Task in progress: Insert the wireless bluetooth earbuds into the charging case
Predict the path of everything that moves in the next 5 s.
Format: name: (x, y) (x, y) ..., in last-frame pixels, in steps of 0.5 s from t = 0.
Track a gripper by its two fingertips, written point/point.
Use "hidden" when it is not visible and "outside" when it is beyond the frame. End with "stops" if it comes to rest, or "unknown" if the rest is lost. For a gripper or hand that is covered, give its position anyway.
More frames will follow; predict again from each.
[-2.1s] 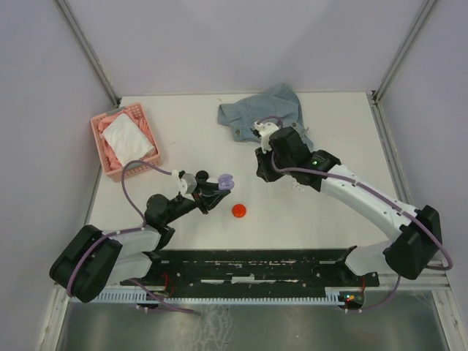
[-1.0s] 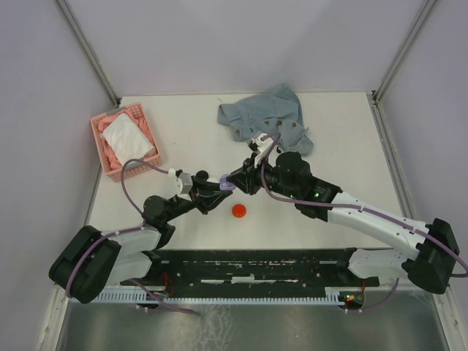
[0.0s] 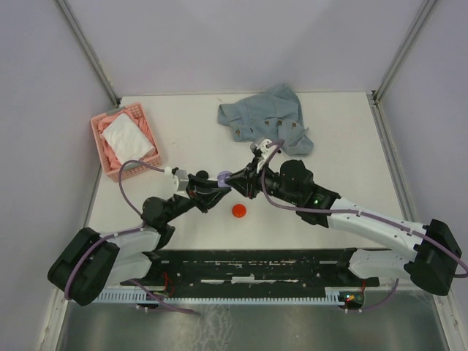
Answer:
purple charging case: (224, 179) (224, 179) (225, 179) (225, 180) (227, 181) (229, 183) (232, 185) (235, 188) (233, 172) (234, 165) (233, 173)
purple earbud: (226, 180) (226, 180) (225, 181) (226, 182) (228, 183) (230, 185) (233, 187) hidden hidden hidden hidden
robot's left gripper: (228, 182)/(230, 186) (228, 183)/(230, 186) (229, 184)/(230, 188) (229, 184)/(230, 188) (229, 184)/(230, 188) (232, 191)/(233, 195) (233, 191)/(234, 195) (237, 189)/(238, 193) (234, 175)/(237, 178) (235, 170)/(238, 170) (234, 178)/(237, 177)
robot's right gripper: (226, 180)/(228, 178) (226, 181)/(227, 179) (225, 183)/(228, 179) (228, 185)/(237, 175) (232, 180)/(246, 166) (234, 190)/(245, 171) (230, 203)/(234, 185) (235, 200)/(238, 182) (251, 188)/(265, 173) (271, 185)/(291, 178) (278, 179)/(300, 175)

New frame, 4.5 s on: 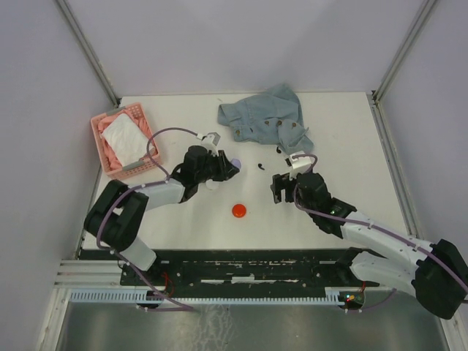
white charging case: (212, 184) (212, 184) (212, 184) (212, 184) hidden hidden hidden hidden (230, 181) (236, 185) (237, 185)
robot's left gripper: (235, 170)/(238, 170) (234, 178)/(237, 177) (227, 179)/(236, 177) (207, 175)/(221, 172) (200, 185)/(218, 183) (204, 184)/(219, 184) (206, 184)/(218, 184) (215, 183)/(227, 185) (227, 177)/(237, 184) (235, 178)/(243, 188) (235, 178)/(244, 189)
robot's right gripper: (272, 185)/(292, 178) (278, 179)/(300, 175) (279, 179)/(301, 174) (279, 179)/(301, 175) (278, 180)/(300, 176) (278, 181)/(300, 176) (276, 183)/(297, 177) (266, 178)/(286, 172) (249, 172)/(265, 166) (237, 179)/(248, 174) (236, 184)/(240, 182)

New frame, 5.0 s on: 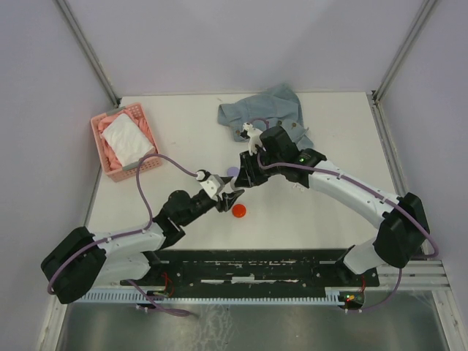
white charging case: (237, 185) (241, 183) (245, 187) stops
robot's left gripper: (235, 178)/(244, 189) (234, 179)/(244, 194) (236, 184)/(243, 199) (243, 190)/(245, 200) (245, 193)/(246, 200) (246, 194)/(247, 201) (248, 195)/(248, 199) stops
robot's right gripper: (236, 184)/(240, 182) (242, 181)/(244, 179) (246, 188)/(247, 185) (244, 194)/(244, 190) (245, 194)/(246, 191) (245, 193)/(245, 189) (246, 194)/(246, 190) (245, 193)/(246, 189) (245, 195)/(247, 184) (246, 192)/(249, 178) (250, 184)/(256, 168)

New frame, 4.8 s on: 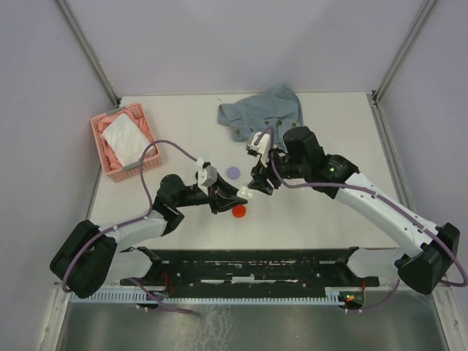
white charging case: (245, 193) (238, 181) (232, 179) (232, 179) (232, 179) (232, 181) (232, 185) stops
white earbud: (295, 184) (295, 184) (295, 184) (295, 184) (295, 184) (295, 184) hidden (244, 181) (237, 183) (234, 184) (234, 185)
robot's left gripper: (247, 195)/(247, 200) (239, 185)/(241, 189) (232, 183)/(235, 186) (232, 183)/(235, 186) (232, 184)/(235, 187) (233, 186)/(235, 189) (233, 189)/(235, 193) (235, 188)/(237, 193) stops
robot's right gripper: (248, 185)/(253, 170) (259, 176)/(272, 163) (285, 183)/(300, 179) (293, 183)/(302, 182) (294, 181)/(297, 181) (291, 176)/(293, 175) (270, 165)/(272, 164) (249, 171)/(251, 169) (237, 178)/(239, 176) (232, 182)/(234, 179) (234, 184)/(235, 181)

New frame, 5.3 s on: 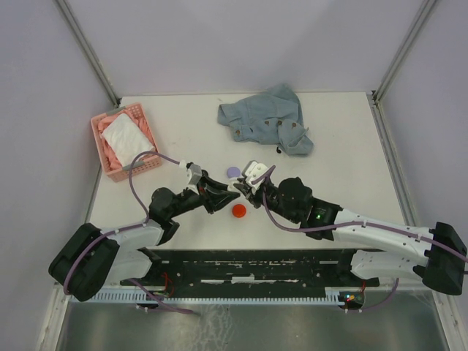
robot's left gripper: (238, 188)/(239, 192) (238, 189)/(239, 193) (238, 190)/(239, 194) (238, 191)/(239, 195) (238, 190)/(239, 195) (236, 185)/(238, 190) (234, 186)/(236, 191) (234, 187)/(236, 192) (230, 184)/(232, 188) stops
robot's right gripper: (234, 184)/(235, 181) (234, 184)/(235, 182) (234, 186)/(235, 184) (234, 193)/(235, 190) (235, 202)/(239, 189) (237, 190)/(250, 172) (235, 187)/(251, 172) (242, 187)/(258, 172) (269, 180)/(287, 171) (295, 189)/(307, 187) (300, 190)/(307, 190)

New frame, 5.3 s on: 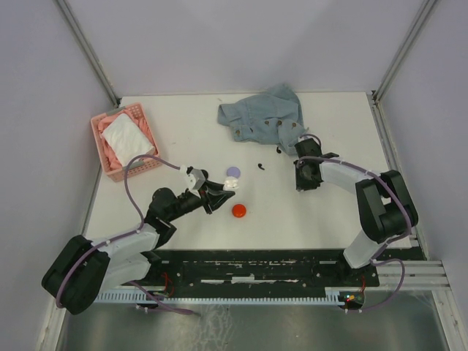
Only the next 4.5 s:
white charging case: (231, 184) (234, 187) (236, 189) hidden hidden hidden (237, 194) (238, 194) (238, 194) hidden
robot's left gripper: (232, 187)/(234, 191) (234, 190)/(236, 194) (237, 193)/(239, 197) (238, 194)/(240, 199) (238, 196)/(240, 201) (238, 196)/(240, 201) (239, 196)/(240, 201) (239, 197)/(240, 202) (239, 197)/(241, 202) (238, 194)/(239, 198)
robot's right gripper: (300, 189)/(304, 189) (297, 186)/(300, 186) (283, 173)/(286, 172) (265, 181)/(267, 178) (245, 190)/(246, 187) (241, 192)/(242, 189) (240, 193)/(241, 190) (240, 197)/(241, 194) (237, 200)/(238, 197) (235, 196)/(236, 193)

